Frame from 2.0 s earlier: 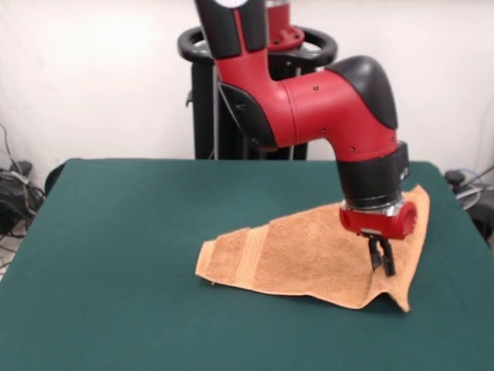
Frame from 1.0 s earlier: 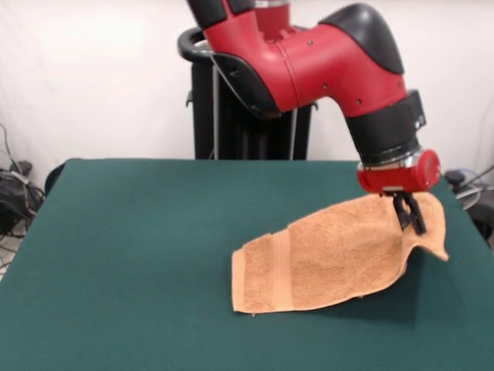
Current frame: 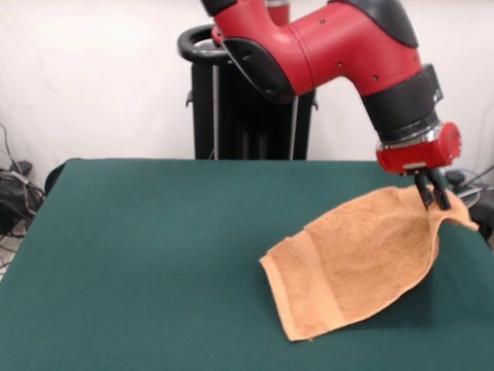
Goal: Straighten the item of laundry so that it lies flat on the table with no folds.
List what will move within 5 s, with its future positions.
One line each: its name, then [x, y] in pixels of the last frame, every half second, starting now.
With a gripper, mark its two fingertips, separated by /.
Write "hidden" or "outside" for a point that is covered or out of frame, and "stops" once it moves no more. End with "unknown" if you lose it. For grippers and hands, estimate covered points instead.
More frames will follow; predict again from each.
orange towel: [357, 258] [371, 259] [395, 260] [423, 263] [427, 267] stops
gripper: [444, 209]/[444, 209] [450, 183]/[450, 183] [475, 182]/[475, 182] outside outside outside outside/[492, 219] outside outside/[469, 211] [478, 207]/[448, 203] [449, 241]/[422, 234]

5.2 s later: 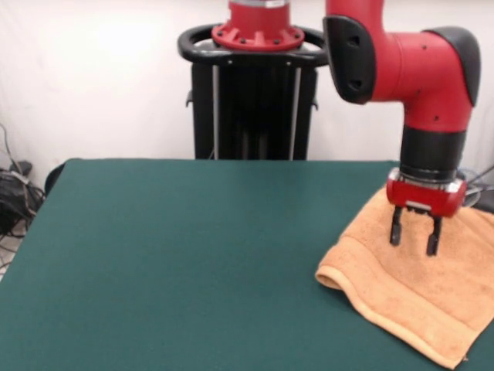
gripper: [430, 251]/[404, 244] [425, 252]/[400, 245] [411, 249]/[386, 241] [368, 236]/[346, 224] [349, 239]/[328, 227] [346, 241]/[326, 229] [349, 250]/[329, 238] [362, 255]/[341, 245] [368, 256]/[347, 246] [359, 251]/[354, 249] [359, 249]/[359, 249]

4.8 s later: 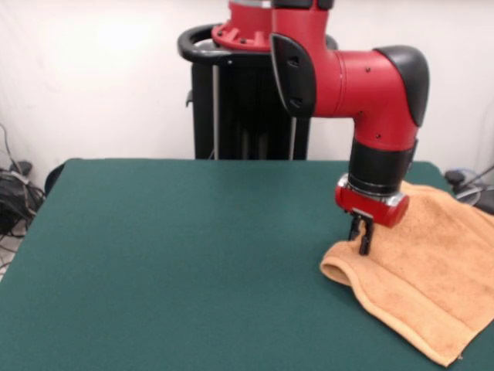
orange towel: [430, 267] [423, 267] [369, 264] [317, 248] [291, 239] [290, 238] [292, 237] [301, 238] [312, 237] [293, 237] [290, 237]
gripper: [359, 249]/[359, 249] [358, 249]/[358, 249] [315, 237]/[315, 237] [250, 213]/[250, 213] [231, 205]/[231, 205] [244, 207]/[228, 200] [251, 206]/[233, 199] [280, 205]/[260, 199] [324, 203]/[302, 197] stops

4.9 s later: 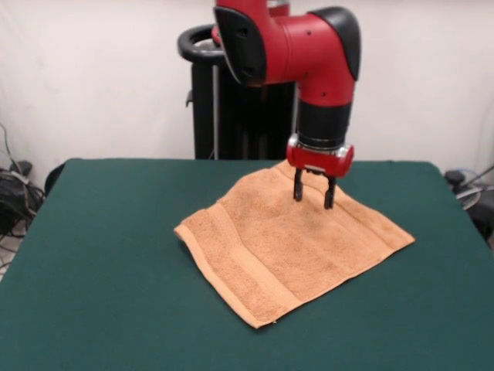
orange towel: [290, 237] [290, 237] [291, 237] [291, 237] [293, 236] [295, 235] [301, 231] [311, 226] [319, 223] [325, 221] [330, 222]
gripper: [326, 204]/[305, 199] [327, 205]/[306, 199] [336, 208]/[316, 203] [335, 209]/[315, 203] [337, 209]/[317, 202] [340, 209]/[321, 202] [343, 208]/[325, 200] [355, 204]/[337, 196] [365, 202]/[347, 194] [372, 201]/[354, 193] [378, 202]/[360, 193]

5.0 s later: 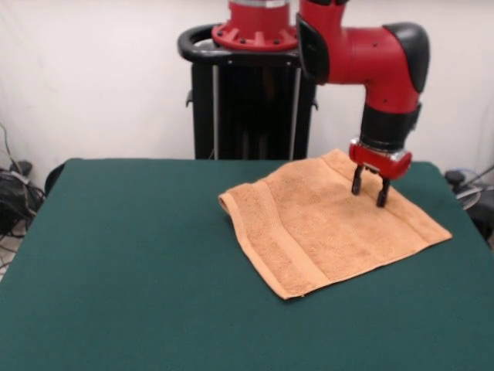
gripper: [378, 202]/[360, 193] [377, 203]/[359, 194] [377, 203]/[359, 194] [377, 204]/[359, 195] [377, 204]/[359, 195] [377, 204]/[359, 195] [377, 205]/[359, 195] [377, 205]/[360, 195] [378, 203]/[361, 193] [388, 194]/[370, 183] [390, 193]/[370, 182]

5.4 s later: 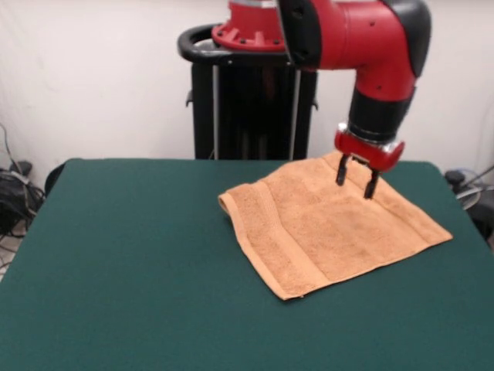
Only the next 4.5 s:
gripper: [368, 194]/[348, 184] [355, 195]/[334, 190] [411, 204]/[387, 208] [420, 198]/[398, 204] [416, 198]/[394, 203] [409, 199]/[387, 204] [408, 204]/[387, 208] stops

